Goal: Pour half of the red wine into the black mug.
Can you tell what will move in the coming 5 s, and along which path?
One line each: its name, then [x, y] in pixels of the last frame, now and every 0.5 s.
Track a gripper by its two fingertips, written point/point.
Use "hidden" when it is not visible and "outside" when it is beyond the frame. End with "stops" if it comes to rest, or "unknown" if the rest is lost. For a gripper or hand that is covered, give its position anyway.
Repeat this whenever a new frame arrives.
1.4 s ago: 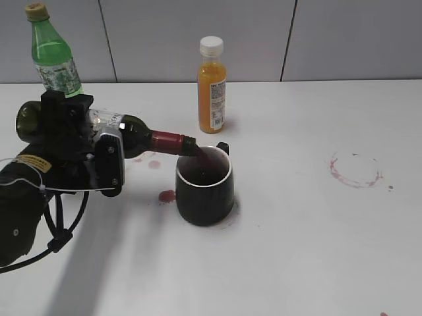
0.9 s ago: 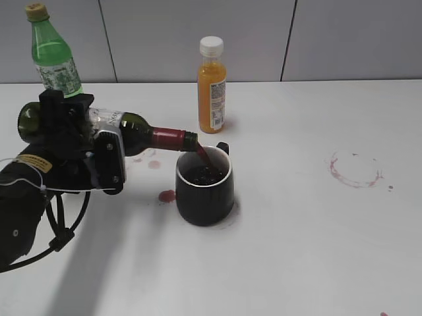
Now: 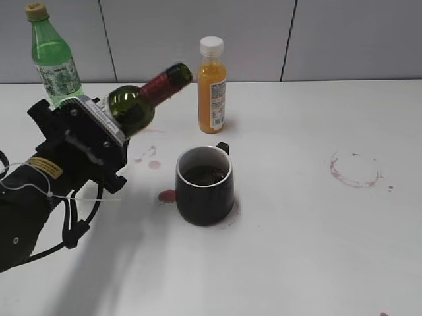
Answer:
dark green wine bottle: [117, 113] [100, 103] [78, 83] [94, 85] [110, 87] [124, 90] [128, 94] [129, 97] stops
robot's left gripper: [89, 107]/[114, 135] [84, 114]/[119, 127] [81, 90]/[111, 102] [108, 64]/[133, 77] [115, 91]/[139, 101] [127, 100]/[150, 110] [129, 100]/[151, 111] [132, 102]/[154, 113] [130, 95]/[157, 108] [125, 77]/[153, 91] [103, 18]/[137, 35]

